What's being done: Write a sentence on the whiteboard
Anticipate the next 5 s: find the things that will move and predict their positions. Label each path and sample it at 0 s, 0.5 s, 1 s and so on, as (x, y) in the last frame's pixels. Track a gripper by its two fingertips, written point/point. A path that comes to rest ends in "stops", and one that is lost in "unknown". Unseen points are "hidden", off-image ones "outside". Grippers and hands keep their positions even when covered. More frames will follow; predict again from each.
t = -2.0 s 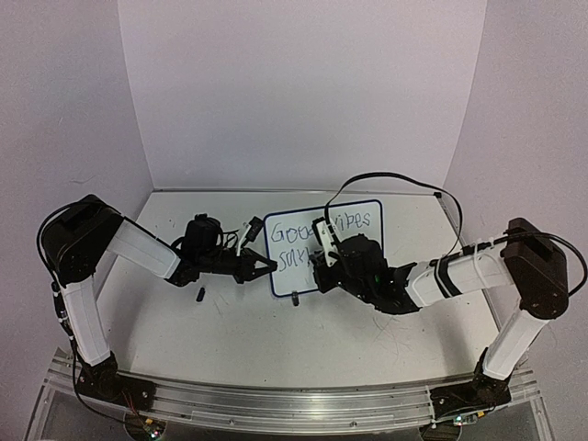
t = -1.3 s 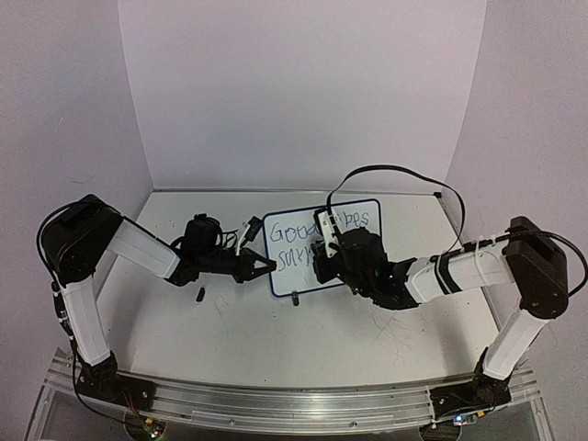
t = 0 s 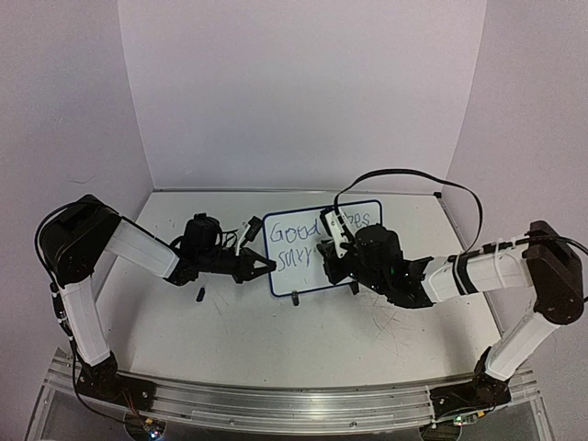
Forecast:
white marker pen: (324, 250) (326, 250) (325, 247) (325, 252) (324, 256) (327, 256) (328, 252) (329, 247) stops

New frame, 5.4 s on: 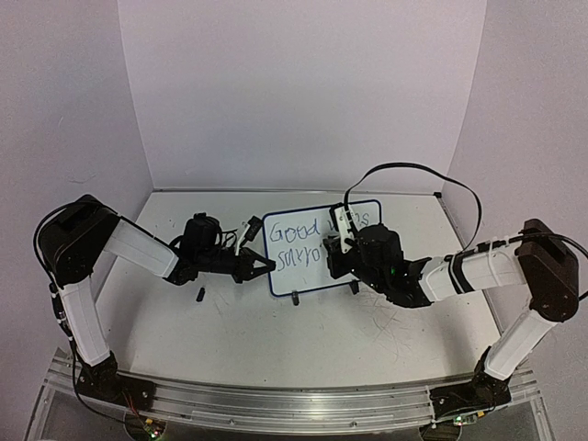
robot's right gripper: (326, 241)/(329, 240) (328, 249)/(331, 248) (330, 250)/(333, 249) (331, 245)/(333, 244) (335, 237)/(338, 236) (333, 239)/(335, 238) (335, 252)/(338, 251) (337, 239)/(339, 238) stops

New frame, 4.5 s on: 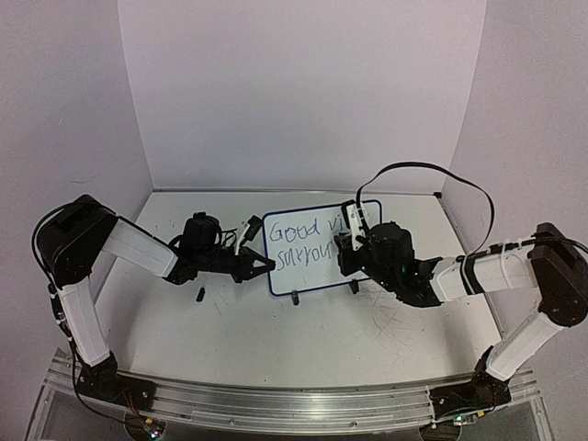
white marker pen: (341, 243) (341, 248) (341, 251) (341, 247) (344, 244) (347, 250) (352, 245) (357, 243) (354, 241) (348, 248) (350, 251)
robot's right gripper: (337, 238)/(339, 237) (335, 237)/(338, 236) (338, 249)/(341, 249) (337, 243)/(340, 242) (342, 237)/(345, 237) (344, 246)/(347, 245) (349, 241)/(351, 241) (354, 240)/(357, 239) (351, 236)/(354, 235) (344, 244)/(347, 243) (347, 247)/(349, 246)

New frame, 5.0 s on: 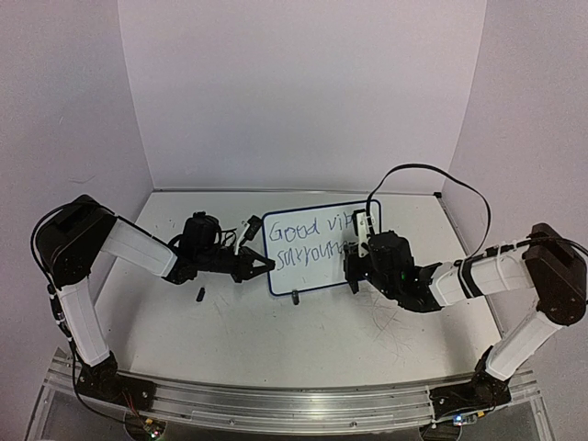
white marker pen: (350, 251) (354, 241) (355, 233) (355, 236) (356, 246) (362, 246) (362, 248) (382, 227) (386, 229) (390, 225) (376, 231)
robot's left gripper: (271, 265)/(272, 265) (271, 264)/(272, 265) (271, 264)/(272, 265) (271, 264)/(272, 265) (271, 264)/(272, 265) (271, 264)/(272, 265) (271, 264)/(272, 265) (271, 264)/(272, 265) (266, 264)/(267, 265) (245, 267)/(254, 271) (192, 272)/(215, 270)
robot's right gripper: (347, 247)/(349, 246) (350, 238)/(353, 237) (353, 228)/(355, 227) (352, 233)/(354, 233) (354, 243)/(356, 243) (358, 242)/(360, 241) (357, 246)/(359, 245) (378, 221)/(380, 221) (381, 224)/(384, 224) (386, 221)/(388, 221) (371, 229)/(374, 228)

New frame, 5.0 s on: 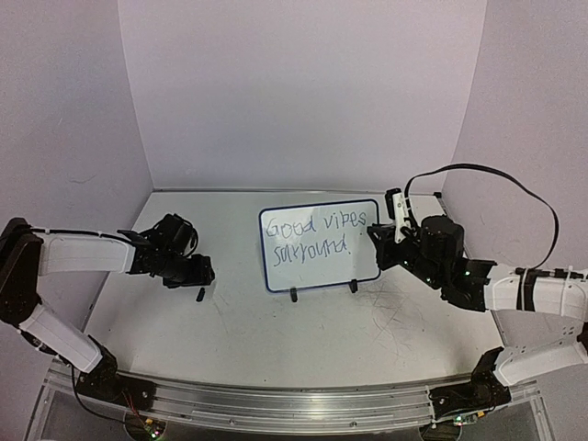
white marker pen: (375, 232) (377, 230) (346, 231) (309, 234) (303, 252) (305, 251) (303, 252) stops
dark marker cap: (200, 294) hidden hidden (281, 274) stops
robot's left gripper: (189, 280)/(212, 277) (194, 295)/(201, 296) (225, 259)/(229, 260) (277, 276)/(279, 280) stops
robot's right gripper: (370, 229)/(372, 228) (372, 226)/(375, 225) (361, 206)/(364, 205) (303, 239)/(304, 237) (296, 257)/(297, 255) (300, 257)/(301, 256) (295, 257)/(296, 256) (302, 256)/(303, 255) (300, 259)/(302, 258) stops

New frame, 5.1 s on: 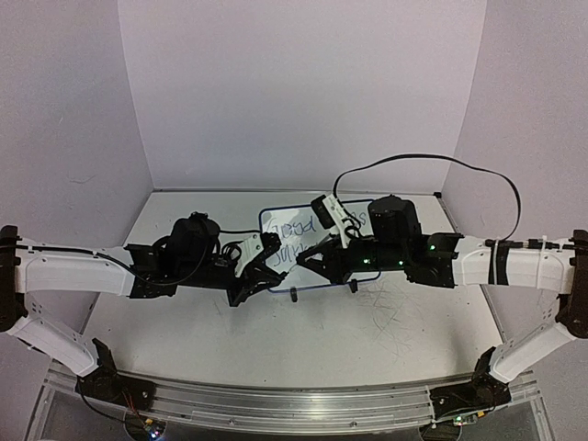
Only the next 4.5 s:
white marker pen: (304, 255) (305, 254) (307, 250) (302, 256) (296, 257) (288, 245) (283, 248) (273, 251) (227, 266) hidden
dark marker cap: (282, 276) (282, 276) (283, 277) (283, 277) (280, 274) (273, 264) (268, 270) (264, 274) hidden hidden
robot's left gripper: (277, 277)/(279, 282) (277, 278)/(279, 283) (278, 278)/(279, 282) (278, 278)/(279, 282) (277, 278)/(278, 282) (269, 260)/(272, 265) (268, 272)/(270, 276) (255, 276)/(257, 279) (215, 300)/(218, 300) (213, 310)/(216, 310)
robot's right gripper: (298, 261)/(299, 259) (298, 262)/(299, 261) (300, 255)/(302, 254) (296, 261)/(298, 259) (289, 267)/(290, 266) (277, 251)/(279, 251) (272, 264)/(274, 263) (280, 269)/(293, 259) (368, 169)/(399, 166) (397, 166)/(430, 165)

